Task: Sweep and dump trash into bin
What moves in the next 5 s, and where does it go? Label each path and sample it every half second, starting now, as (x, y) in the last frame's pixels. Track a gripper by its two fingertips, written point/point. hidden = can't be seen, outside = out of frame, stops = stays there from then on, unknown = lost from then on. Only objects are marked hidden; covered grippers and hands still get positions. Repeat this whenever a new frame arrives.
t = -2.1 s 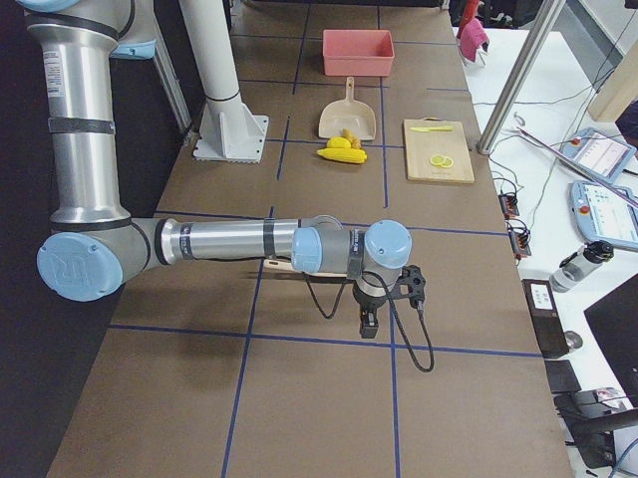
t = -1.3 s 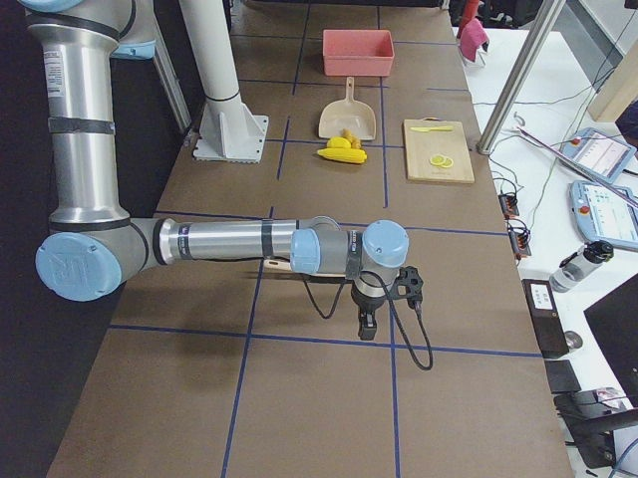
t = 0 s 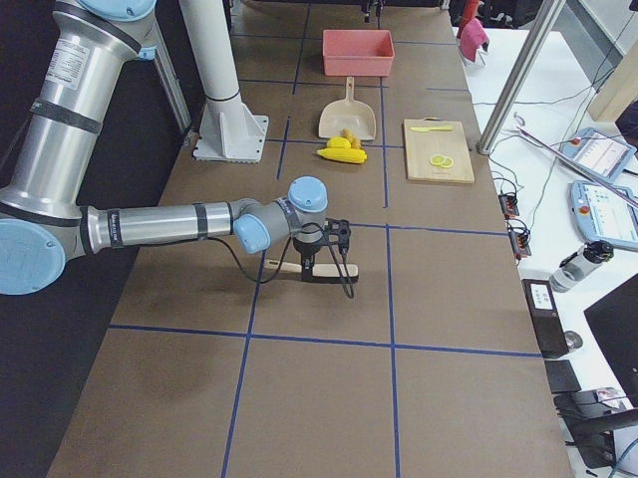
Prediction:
beige hand brush with black bristles: (317, 271) (317, 271) (317, 271) (319, 263) (325, 246) (329, 218) (333, 195) (335, 180) (336, 181) (333, 176) (331, 171)
robot's left gripper: (377, 20)/(367, 25) (377, 23)/(367, 28) (378, 23)/(367, 28) (378, 22)/(367, 28) (379, 30)/(366, 36) (377, 54)/(358, 58) (365, 74)/(345, 76) (360, 84)/(340, 85) (359, 90)/(339, 90) (355, 95)/(337, 95) (350, 97)/(342, 97)
robot's right gripper: (310, 250)/(309, 278) (295, 249)/(291, 275) (289, 252)/(286, 276) (289, 265)/(288, 273) (295, 247)/(295, 254) (303, 218)/(304, 225) (304, 193)/(305, 199) (310, 181)/(311, 186) (311, 181)/(312, 186) (310, 180)/(311, 185) (306, 170)/(306, 176)

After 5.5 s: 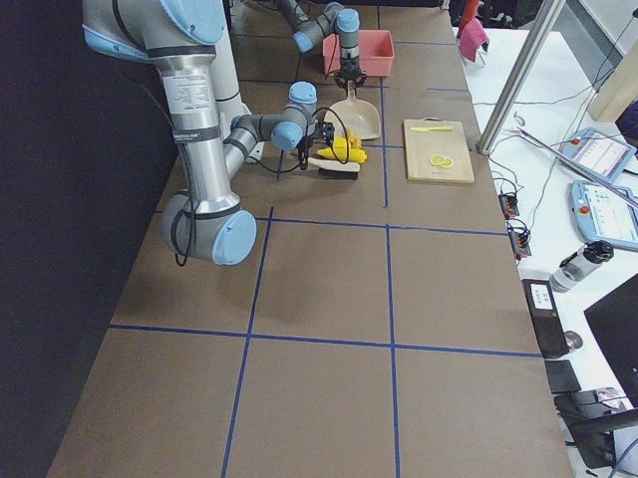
beige hand brush with black bristles: (328, 166) (329, 162) (330, 157) (332, 153) (334, 148) (336, 143) (342, 150) (349, 158) (356, 166) (359, 174) (362, 181)
beige dustpan: (352, 116) (352, 117) (353, 118) (351, 122) (349, 128) (347, 133) (354, 127) (362, 120) (370, 113) (375, 83) (378, 51)
yellow corn cob: (342, 155) (343, 154) (344, 152) (344, 147) (345, 142) (345, 137) (351, 131) (358, 125) (365, 119) (371, 88) (375, 55)
yellow lemon-like toy food: (338, 144) (338, 144) (338, 144) (337, 140) (335, 135) (334, 130) (340, 125) (346, 121) (352, 116) (357, 86) (361, 53)
robot's left gripper: (355, 97)/(348, 97) (356, 97)/(349, 98) (358, 99)/(351, 99) (355, 103)/(348, 103) (353, 111)/(345, 111) (352, 113)/(345, 114) (353, 112)/(346, 113) (352, 113)/(344, 114) (358, 103)/(351, 104) (363, 74)/(356, 76) (364, 38)/(357, 41)
robot's right gripper: (303, 164)/(303, 169) (303, 162)/(303, 167) (304, 156)/(304, 161) (306, 153)/(306, 158) (307, 145)/(306, 150) (310, 139)/(309, 144) (323, 140)/(323, 146) (326, 146)/(325, 151) (328, 158)/(328, 164) (332, 174)/(331, 181) (335, 178)/(334, 184)

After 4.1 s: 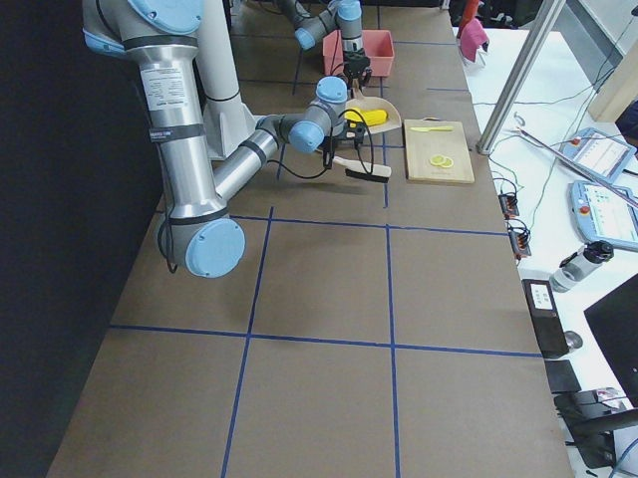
beige hand brush with black bristles: (357, 167) (360, 175) (362, 181) (362, 183) (363, 184) (363, 185) (363, 186) stops
beige dustpan: (371, 112) (376, 77) (376, 49) (368, 33) (361, 18) (360, 14) (360, 10) (361, 6) (365, 4) (372, 14) (376, 31)
yellow corn cob: (366, 118) (372, 83) (373, 53) (365, 38) (358, 24) (353, 21) (349, 18) (346, 16) hidden hidden hidden
yellow lemon-like toy food: (353, 116) (358, 80) (360, 51) (353, 34) (347, 19) (347, 16) (348, 13) (348, 11) hidden hidden hidden
tan ginger-like piece: hidden hidden hidden hidden (363, 15) (362, 14) (361, 13) (361, 19) (359, 49) stops
robot's left gripper: (359, 99)/(352, 100) (364, 68)/(357, 70) (363, 34)/(357, 36) (360, 11)/(354, 14) outside/(350, 1) outside outside outside outside outside (380, 14)/(373, 16)
robot's right gripper: (329, 161)/(328, 168) (332, 176)/(332, 182) (335, 178)/(335, 184) (336, 179)/(335, 186) (336, 181)/(336, 187) (336, 183)/(336, 189) (336, 183)/(336, 189) stops

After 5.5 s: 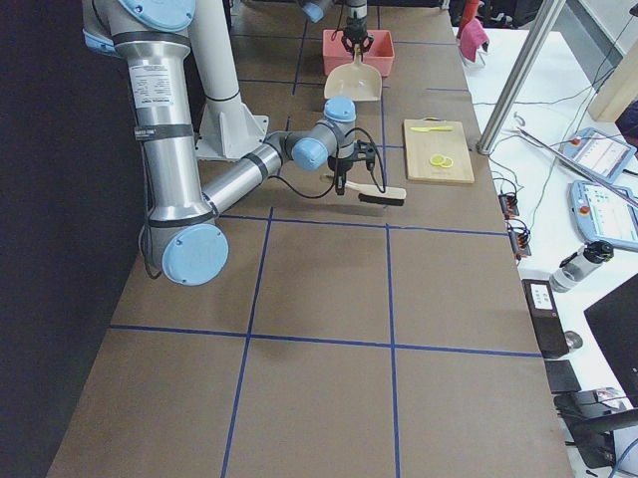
beige hand brush with black bristles: (368, 190) (367, 190) (367, 190) (366, 193) (359, 210) (348, 236) (332, 262) (328, 271) (324, 281) (321, 287) (320, 286)
beige dustpan: (354, 79) (347, 99) (341, 118) stops
robot's left gripper: (362, 62)/(355, 62) (348, 92)/(341, 92) (346, 99)/(339, 99) (357, 94)/(345, 95) (368, 73)/(348, 76) (373, 32)/(354, 36) (374, 6)/(356, 12) outside/(361, 7) stops
robot's right gripper: (341, 188)/(341, 194) (340, 189)/(340, 195) (340, 189)/(340, 194) (341, 188)/(341, 194) (335, 202)/(335, 208) (320, 232)/(320, 238) (302, 260)/(301, 267) (299, 273)/(298, 280) (295, 280)/(294, 287) (294, 282)/(292, 289) (293, 284)/(292, 292)

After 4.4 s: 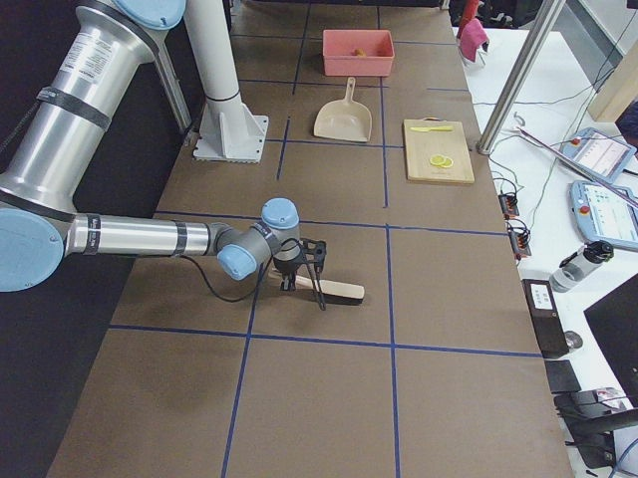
robot's left gripper: outside/(361, 7) (376, 0)/(361, 7) outside/(362, 7) outside outside outside outside outside outside stops
robot's right gripper: (294, 282)/(293, 289) (293, 284)/(292, 292) (299, 271)/(296, 293) (308, 262)/(302, 292) (324, 281)/(320, 315) (329, 287)/(325, 322) (329, 291)/(325, 326) (327, 294)/(322, 329) (321, 298)/(318, 333) stops

